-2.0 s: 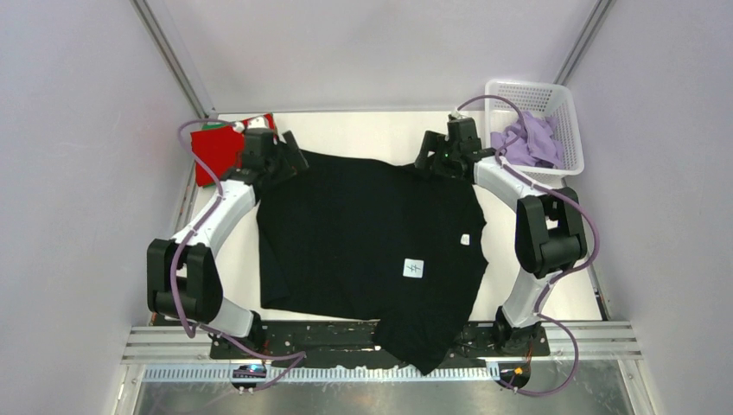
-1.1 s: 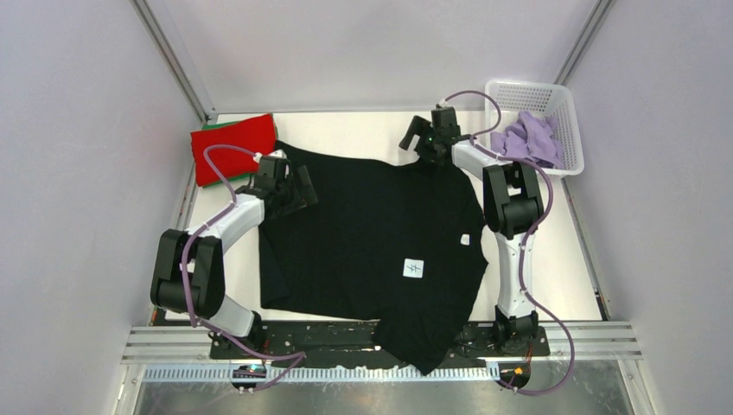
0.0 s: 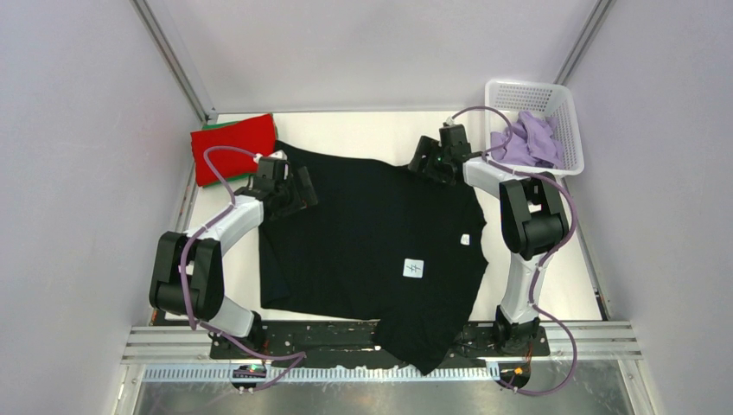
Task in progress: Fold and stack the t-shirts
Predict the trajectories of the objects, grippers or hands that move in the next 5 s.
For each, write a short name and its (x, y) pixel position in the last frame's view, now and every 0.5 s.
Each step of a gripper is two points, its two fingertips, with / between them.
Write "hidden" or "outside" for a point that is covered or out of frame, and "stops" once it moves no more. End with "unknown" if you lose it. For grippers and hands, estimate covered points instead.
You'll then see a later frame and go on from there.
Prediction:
black t-shirt: (376, 244) (374, 241) (373, 235) (374, 223) (376, 221) (376, 221) (383, 236) (392, 255) stops
robot's left gripper: (290, 211)/(318, 200) (293, 215)/(320, 204) (292, 217)/(319, 206) (291, 217)/(318, 206) (292, 217)/(319, 205) (305, 221)/(331, 210) (321, 235)/(347, 227) (321, 265)/(348, 260) (319, 222)/(349, 215) (318, 210)/(347, 203) (284, 194)/(313, 183)
robot's right gripper: (408, 169)/(434, 178) (403, 163)/(427, 173) (393, 142)/(413, 156) (375, 113)/(392, 128) (384, 114)/(408, 124) (402, 170)/(429, 178) (423, 211)/(450, 221) (445, 245)/(475, 254) (421, 179)/(449, 188) (395, 168)/(421, 177) (421, 180)/(445, 193)

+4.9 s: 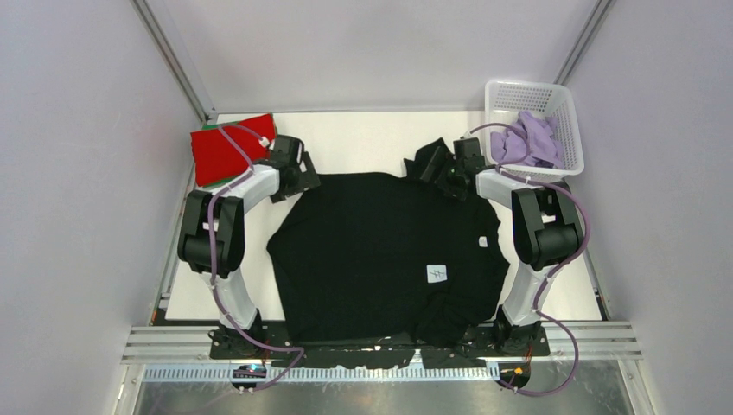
black t-shirt: (392, 255) (392, 255) (392, 255) (392, 255) (392, 255) (389, 253) (389, 253) (389, 252) (388, 235) (389, 224) (389, 224)
robot's left gripper: (287, 197)/(315, 186) (306, 183)/(335, 181) (323, 196)/(339, 197) (328, 197)/(332, 198) (307, 190)/(308, 190) (256, 149)/(287, 144) (308, 209)/(340, 207) (314, 224)/(344, 219) (313, 196)/(340, 186) (310, 188)/(337, 178) (321, 256)/(352, 255)
robot's right gripper: (420, 180)/(444, 193) (422, 182)/(446, 194) (423, 182)/(447, 195) (423, 182)/(447, 195) (423, 182)/(447, 195) (425, 184)/(449, 196) (427, 196)/(455, 206) (428, 214)/(456, 223) (424, 193)/(451, 203) (425, 181)/(452, 191) (429, 214)/(457, 224)

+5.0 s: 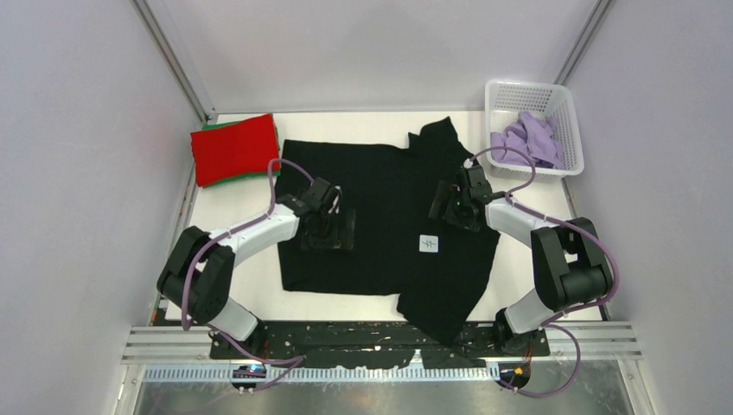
robot's left gripper: (323, 250)/(354, 249) (295, 268)/(329, 266) (244, 269)/(277, 259) (277, 261)/(312, 259) (266, 268)/(299, 270) (232, 270)/(265, 265) (257, 266)/(290, 253) (283, 238)/(313, 225) (300, 212)/(327, 199) (302, 195)/(327, 180) (298, 194)/(324, 179)
robot's right gripper: (430, 215)/(458, 224) (431, 213)/(459, 222) (433, 212)/(461, 222) (433, 212)/(461, 222) (435, 212)/(463, 222) (436, 211)/(463, 222) (439, 206)/(467, 217) (441, 215)/(470, 224) (437, 209)/(467, 216) (432, 190)/(461, 197) (434, 175)/(462, 181)

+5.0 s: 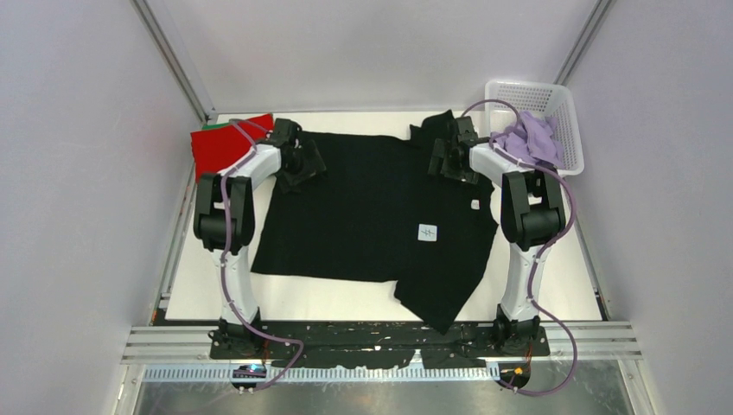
black t-shirt: (385, 213) (385, 213) (385, 213) (385, 213) (385, 213) (385, 213) (385, 214) (386, 216) (387, 218) (390, 227) (390, 218)
robot's left gripper: (301, 190)/(326, 176) (266, 257)/(295, 239) (251, 282)/(275, 260) (257, 271)/(267, 261) (265, 262)/(266, 261) (265, 261)/(265, 260) (266, 261)/(267, 260) (267, 261)/(268, 260) (267, 269)/(268, 268) (267, 273)/(268, 272) (271, 257)/(271, 256)
robot's right gripper: (433, 175)/(461, 182) (448, 185)/(479, 194) (444, 189)/(474, 198) (445, 189)/(475, 198) (447, 191)/(478, 199) (417, 258)/(449, 251) (422, 322)/(446, 307) (429, 308)/(433, 307) (445, 318)/(447, 317) (449, 318)/(451, 317) (454, 275)/(456, 275)

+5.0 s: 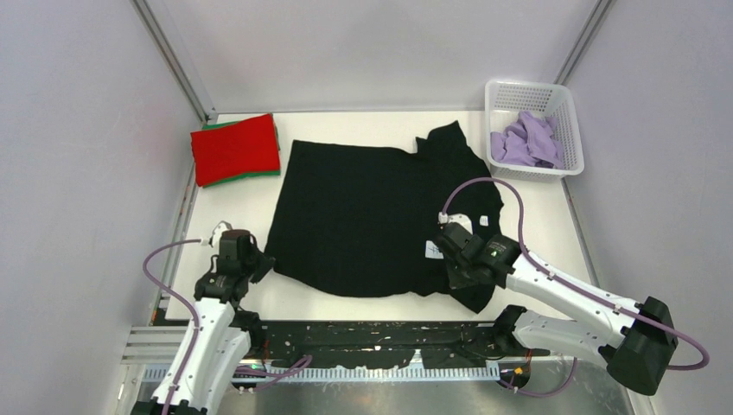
black t-shirt: (389, 219) (393, 204) (394, 198) (393, 196) (393, 196) (392, 199) (388, 218) (385, 234) (385, 234) (389, 236) (393, 241)
robot's left gripper: (271, 261)/(272, 260) (270, 229)/(271, 229) (274, 208)/(275, 207) (268, 191)/(289, 168) (277, 199)/(300, 178) (292, 217)/(316, 199) (286, 250)/(311, 233) (280, 275)/(306, 259) (279, 262)/(305, 246) (276, 222)/(303, 206) (270, 198)/(296, 181)
robot's right gripper: (453, 280)/(455, 279) (461, 247)/(463, 247) (461, 224)/(463, 224) (456, 197)/(472, 195) (440, 204)/(472, 204) (425, 232)/(454, 239) (438, 255)/(469, 262) (446, 274)/(478, 283) (437, 251)/(467, 257) (415, 252)/(444, 253) (424, 260)/(454, 262)

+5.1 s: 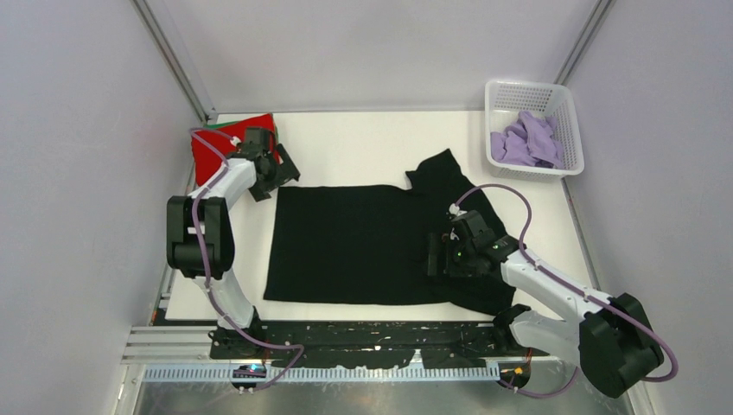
black t-shirt: (394, 242) (394, 242) (399, 242) (407, 243) (413, 243) stops
robot's left gripper: (270, 195)/(296, 179) (275, 192)/(297, 177) (278, 193)/(299, 177) (282, 195)/(303, 179) (290, 190)/(309, 176) (301, 192)/(312, 187) (299, 194)/(310, 188) (297, 195)/(310, 189) (304, 201)/(306, 201) stops
robot's right gripper: (424, 271)/(453, 272) (421, 257)/(450, 256) (435, 251)/(464, 256) (448, 243)/(476, 253) (456, 247)/(485, 257) (456, 249)/(486, 258) (456, 249)/(486, 258) (456, 249)/(486, 258) (456, 249)/(486, 258) (456, 246)/(486, 255) (462, 215)/(493, 224)

